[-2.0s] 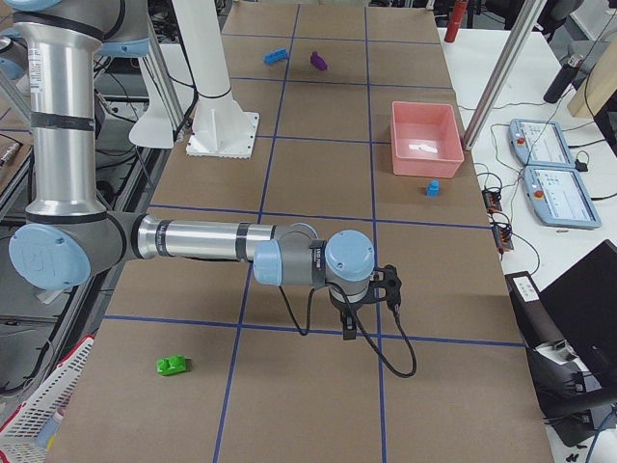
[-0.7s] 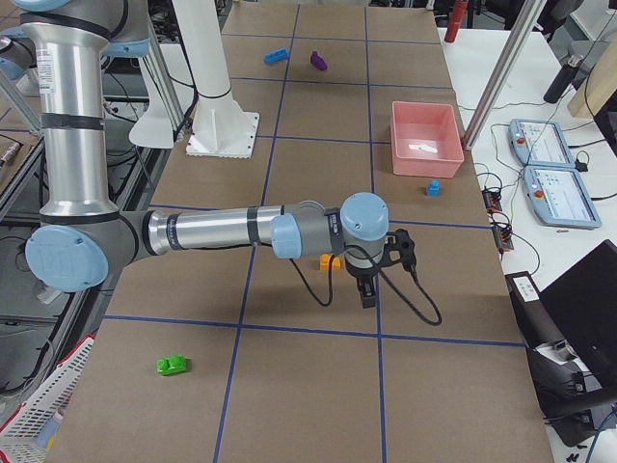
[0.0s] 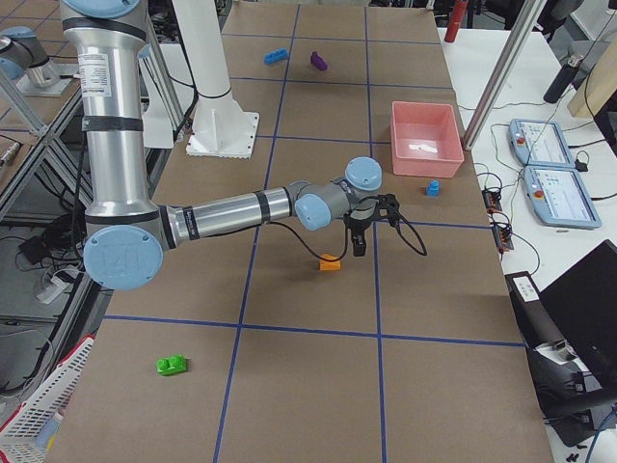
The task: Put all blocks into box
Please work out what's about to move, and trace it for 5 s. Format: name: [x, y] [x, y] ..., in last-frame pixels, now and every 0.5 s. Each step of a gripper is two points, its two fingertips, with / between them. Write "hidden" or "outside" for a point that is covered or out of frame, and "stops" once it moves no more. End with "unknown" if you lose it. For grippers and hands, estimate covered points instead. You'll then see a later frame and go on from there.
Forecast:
orange block: [330, 262] [330, 262] [330, 262] [331, 260] [334, 254] [356, 227] [378, 198] [396, 174] [404, 161] [413, 147] [423, 129]
robot's left gripper: outside outside outside outside [361, 6]/[354, 13] [345, 28]/[335, 34] [330, 42]/[320, 48] [326, 48]/[316, 54] [322, 54]/[311, 60] [320, 58]/[311, 65] [315, 63]/[312, 66]
robot's right gripper: [350, 228]/[354, 254] [332, 242]/[337, 265] [326, 251]/[331, 274] [325, 258]/[328, 272] [328, 254]/[329, 263] [349, 229]/[351, 240] [374, 197]/[376, 207] [390, 170]/[392, 180] [400, 153]/[402, 163] [409, 140]/[411, 149] [419, 126]/[422, 135]

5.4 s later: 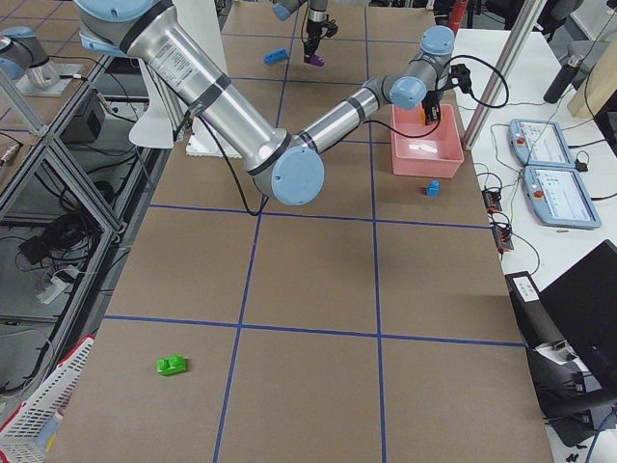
orange block: [430, 116] [428, 116] [424, 130] [419, 147] hidden hidden hidden hidden hidden hidden hidden
purple block: [314, 61] [325, 49] [352, 47] [383, 46] [404, 61] [423, 79] [433, 92] [432, 100] [432, 106] hidden hidden
robot's left gripper: [311, 61]/[308, 63] [320, 50]/[318, 51] [340, 49]/[338, 50] [374, 48]/[374, 49] [412, 60]/[413, 61] [426, 85]/[428, 87] [429, 99]/[430, 102] [428, 107]/[429, 111] [427, 109]/[429, 112] [427, 109]/[428, 114] [426, 104]/[429, 113]
robot's right gripper: [425, 117]/[428, 125] [423, 114]/[426, 122] [426, 118]/[434, 134] [436, 116]/[442, 136] [445, 151]/[452, 171] [450, 172]/[459, 191] [441, 175]/[451, 194] [435, 182]/[445, 201] [434, 175]/[445, 195] stops

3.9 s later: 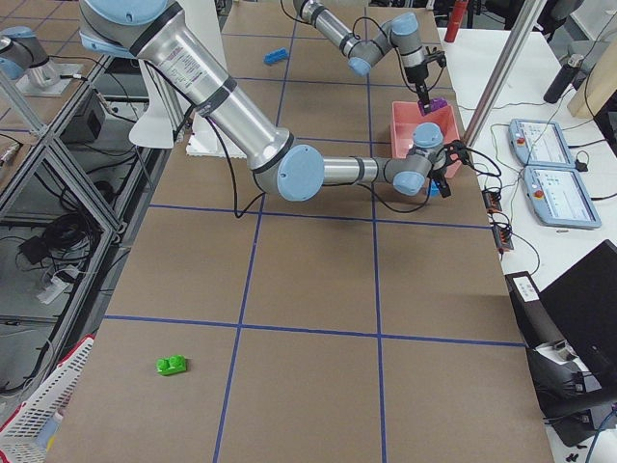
purple block: [432, 106] hidden hidden hidden hidden hidden hidden hidden [425, 141] stops
small blue block: [433, 188] [433, 189] [433, 189] [433, 190] [433, 189] [433, 187] [436, 167] [439, 148] [442, 132] hidden hidden
robot's left gripper: [427, 109]/[429, 112] [427, 110]/[428, 113] [426, 104]/[429, 113] [426, 104]/[429, 113] [424, 96]/[427, 104] [402, 57]/[405, 63] [384, 43]/[385, 48] [359, 34]/[359, 39] [339, 28]/[334, 35] [321, 31]/[314, 38] [303, 29]/[296, 38]
robot's right gripper: [435, 176]/[445, 195] [433, 173]/[444, 192] [432, 173]/[443, 192] [433, 178]/[443, 194] [436, 182]/[441, 191] [437, 182]/[441, 189] [446, 169]/[450, 176] [454, 143]/[458, 150] [444, 127]/[448, 134] [432, 123]/[436, 131] [435, 105]/[442, 125]

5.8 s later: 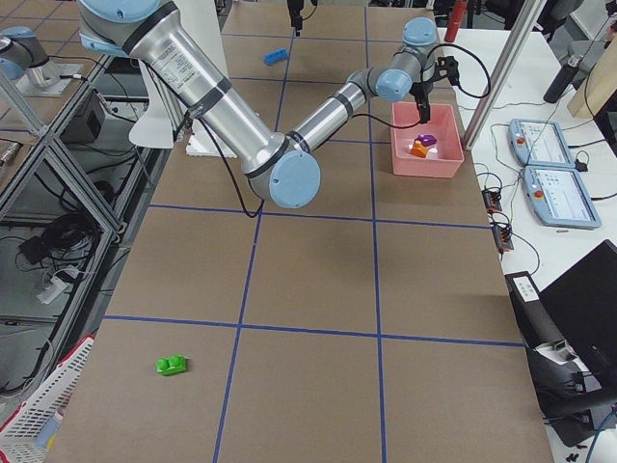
long blue block: [276, 57] [276, 57] [276, 57] [276, 57] [276, 57] [276, 57] [276, 57] [275, 55] [276, 51] [293, 52] [311, 55]
robot's left gripper: [294, 28]/[298, 37] [285, 38]/[292, 46] [277, 45]/[283, 54] [270, 50]/[276, 59] [269, 52]/[274, 62] [269, 53]/[275, 63] [270, 55]/[273, 62] [270, 57]/[272, 60] [270, 51]/[272, 55] [287, 56]/[289, 57] [316, 62]/[319, 62]
robot's right gripper: [419, 101]/[424, 122] [417, 100]/[423, 121] [418, 100]/[423, 121] [417, 102]/[423, 124] [407, 117]/[415, 140] [403, 129]/[411, 153] [402, 133]/[410, 157] [401, 142]/[410, 167] [392, 164]/[399, 191] [376, 202]/[383, 230] [342, 251]/[346, 281]

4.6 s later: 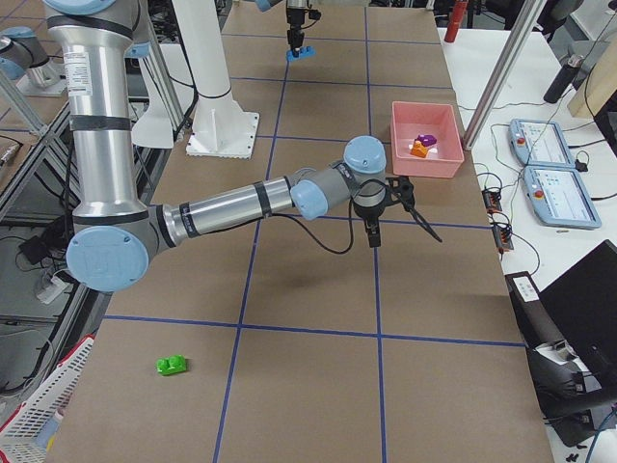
long blue block: [300, 54] [315, 56] [330, 57] [343, 59] [344, 61] [345, 62] [345, 63] [345, 62] [345, 61] [361, 69] [378, 79]
robot's left gripper: [294, 57]/[297, 58] [322, 64]/[325, 63] [334, 64]/[337, 64] [337, 65]/[340, 64] [338, 67]/[341, 66] [339, 69]/[342, 68] [339, 68]/[342, 67] [338, 68]/[341, 67] [338, 68]/[341, 66] [344, 72]/[347, 71] [364, 85]/[368, 84]
robot's right gripper: [369, 216]/[374, 244] [328, 266]/[332, 295] [272, 303]/[273, 334] [215, 323]/[214, 356] [194, 333]/[190, 367] [206, 331]/[199, 362] [192, 344]/[188, 376] [186, 342]/[182, 375] [181, 346]/[177, 379] [178, 346]/[174, 379] [174, 352]/[170, 378]

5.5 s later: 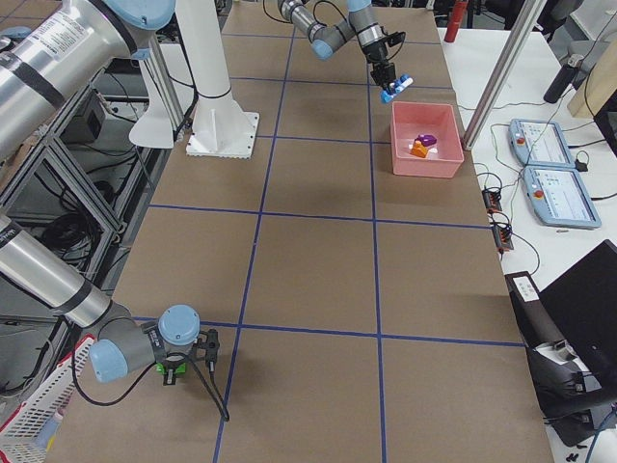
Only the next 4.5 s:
long blue block: [396, 89] [421, 104] [432, 128] [442, 149] stops
green block: [172, 366] [167, 353] [194, 336] [226, 317] [300, 279] [367, 227] [423, 148] [430, 131] [432, 120] [434, 113]
robot's left gripper: [397, 99]/[402, 98] [415, 110]/[420, 109] [421, 112]/[430, 111] [422, 100]/[438, 98] [429, 83]/[447, 80] [440, 58]/[459, 54] [417, 33]/[429, 37] [385, 26]/[393, 35] [380, 22]/[385, 33] [378, 21]/[383, 32]
robot's right gripper: [171, 357]/[169, 369] [161, 347]/[160, 359] [179, 331]/[178, 343] [226, 310]/[226, 322] [304, 273]/[305, 285] [381, 220]/[384, 232] [424, 145]/[428, 155] [436, 101]/[439, 109] [433, 106]/[436, 112] [424, 111]/[428, 122]

